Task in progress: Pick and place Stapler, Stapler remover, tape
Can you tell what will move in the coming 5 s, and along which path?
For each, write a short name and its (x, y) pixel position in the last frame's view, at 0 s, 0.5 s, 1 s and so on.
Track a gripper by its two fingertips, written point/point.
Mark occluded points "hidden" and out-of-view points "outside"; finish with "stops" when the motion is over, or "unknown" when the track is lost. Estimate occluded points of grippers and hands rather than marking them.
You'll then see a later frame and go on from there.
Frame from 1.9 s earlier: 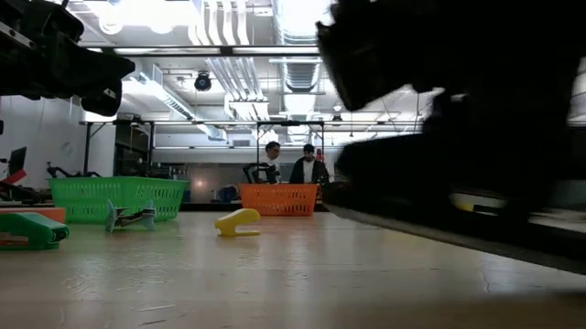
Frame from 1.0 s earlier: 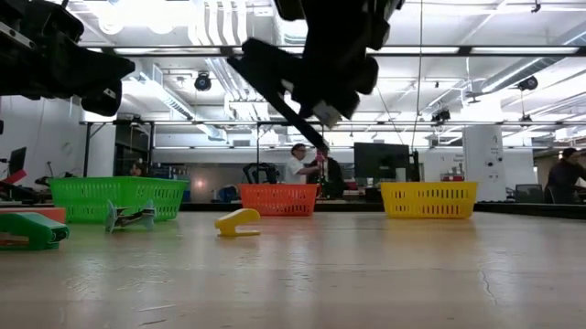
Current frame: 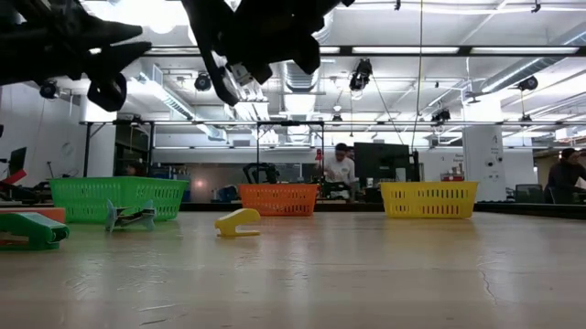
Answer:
large black stapler: (223, 48) (215, 48) (215, 46) (210, 49) (204, 59) (179, 90) (143, 142) (131, 190) hidden hidden hidden
green plastic basket: (119, 199) (119, 199) (119, 199) (119, 199) (119, 199) (119, 199) (119, 199) (119, 199) (131, 199) (142, 199) (154, 199)
robot's left gripper: (147, 48)/(140, 35) (176, 33)/(159, 2) (207, 7)/outside (231, 19)/outside (226, 16)/outside (192, 57)/(185, 44) (150, 102)/(155, 99) (145, 128)/(149, 126) (142, 132)/(148, 129) (140, 127)/(145, 124) (126, 168)/(132, 165)
robot's right gripper: (221, 53)/(230, 66) (214, 54)/(222, 67) (215, 55)/(224, 69) (213, 54)/(222, 67) (216, 62)/(225, 76) (237, 89)/(247, 103) (243, 97)/(251, 109) (242, 102)/(249, 112) (244, 106)/(252, 116) (247, 110)/(253, 118) (247, 112)/(252, 118)

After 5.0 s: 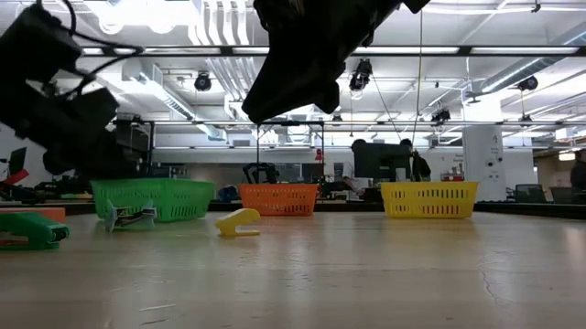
small green stapler: (29, 231) (29, 231) (29, 231) (29, 231) (29, 231) (29, 231) (35, 230) (53, 226) (122, 149) (152, 90) hidden
robot's left gripper: (126, 168)/(132, 165) (156, 130)/(158, 124) (98, 87)/(76, 67) (80, 105)/(45, 77) (74, 177)/(17, 168) (58, 208)/outside (50, 212)/(17, 211) (71, 203)/(51, 204) (132, 127)/(121, 125) (158, 70)/(159, 67) (159, 111)/(165, 111)
robot's right gripper: (247, 112)/(252, 118) (248, 112)/(252, 117) (256, 124)/(260, 129) (264, 134)/(267, 138) (272, 135)/(275, 138) (275, 138)/(276, 141) (286, 119)/(287, 122) (311, 66)/(312, 69) (320, 57)/(322, 60) (342, 96)/(343, 97) (353, 118)/(354, 119)

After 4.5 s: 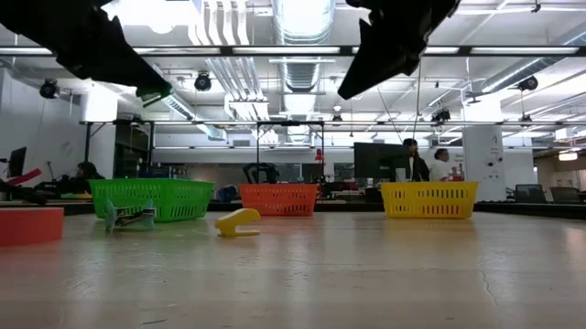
robot's left gripper: (158, 70)/(159, 67) (159, 111)/(165, 111) (156, 160)/(165, 159) (206, 114)/(219, 101) (248, 94)/(260, 77) (282, 93)/(297, 72) (268, 95)/(280, 74) (263, 91)/(274, 67) (262, 119)/(274, 99) (264, 123)/(276, 103) (260, 126)/(271, 106)
robot's right gripper: (342, 96)/(343, 97) (353, 118)/(354, 119) (368, 138)/(368, 137) (345, 116)/(345, 117) (326, 68)/(325, 72) (349, 25)/(346, 32) (355, 15)/(352, 23) (358, 12)/(354, 20) (363, 16)/(359, 24) (364, 16)/(360, 24) (366, 22)/(362, 29)

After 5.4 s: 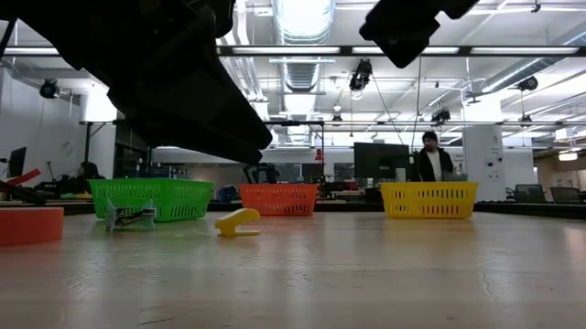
small yellow stapler: (237, 223) (237, 223) (237, 223) (237, 223) (236, 222) (238, 220) (226, 191) (212, 155) (166, 129) (145, 162) hidden
robot's left gripper: (257, 128)/(267, 107) (236, 137)/(237, 119) (231, 163)/(246, 157) (229, 197)/(246, 196) (230, 212)/(243, 214) (237, 204)/(245, 205) (246, 174)/(252, 173) (224, 141)/(230, 141) (164, 108)/(171, 108) (142, 153)/(150, 155) (158, 155)/(169, 157)
robot's right gripper: (368, 26)/(364, 34) (387, 51)/(382, 58) (389, 51)/(384, 58) (389, 52)/(385, 58) (390, 54)/(386, 60) (391, 56)/(386, 62) (380, 37)/(375, 43) (429, 1)/(423, 8) (460, 24)/(455, 29) (460, 41)/(455, 45) (464, 62)/(459, 65)

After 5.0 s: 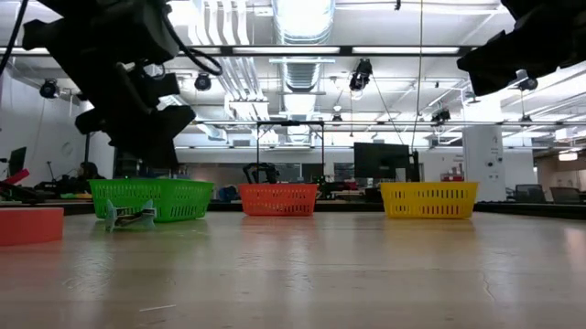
light blue staple remover: (130, 217) (130, 217) (130, 217) (130, 217) (130, 217) (126, 217) (126, 217) (117, 215) (161, 181) (219, 135) (261, 128)
robot's left gripper: (159, 154)/(171, 156) (179, 132)/(193, 132) (200, 106)/(207, 96) (138, 142)/(128, 139) (98, 177)/(76, 178) (110, 182)/(92, 183) (107, 182)/(94, 184) (101, 194)/(94, 196) (141, 161)/(141, 161) (221, 94)/(221, 95) (257, 105)/(257, 105)
robot's right gripper: (464, 62)/(459, 65) (473, 50)/(467, 54) (485, 43)/(478, 47) stops

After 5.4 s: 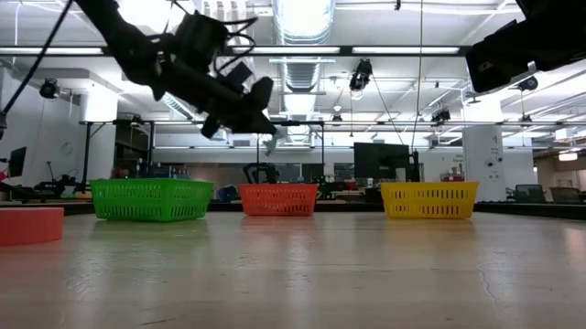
light blue staple remover: (274, 140) (288, 172) hidden hidden hidden hidden hidden hidden hidden hidden hidden
orange tape roll: (20, 226) (20, 226) (20, 226) (20, 226) (20, 226) (20, 226) (21, 225) (28, 224) (94, 184) (202, 118) (309, 53)
robot's left gripper: (269, 122)/(269, 122) (286, 153)/(287, 153) (282, 157)/(287, 156) (276, 78)/(279, 67) (145, 21)/outside (52, 124)/(38, 114) (31, 176)/(9, 173) (28, 209)/(12, 211) (110, 173)/(108, 173) (241, 85)/(245, 82) (298, 54)/(302, 48)
robot's right gripper: (483, 46)/(476, 51) (485, 56)/(478, 60) (485, 55)/(478, 59) (486, 60)/(479, 64) (483, 47)/(475, 51) (483, 45)/(476, 50) (483, 46)/(476, 51) (483, 46)/(476, 51) (483, 48)/(476, 53) (471, 30)/(457, 43) (416, 18)/(399, 44)

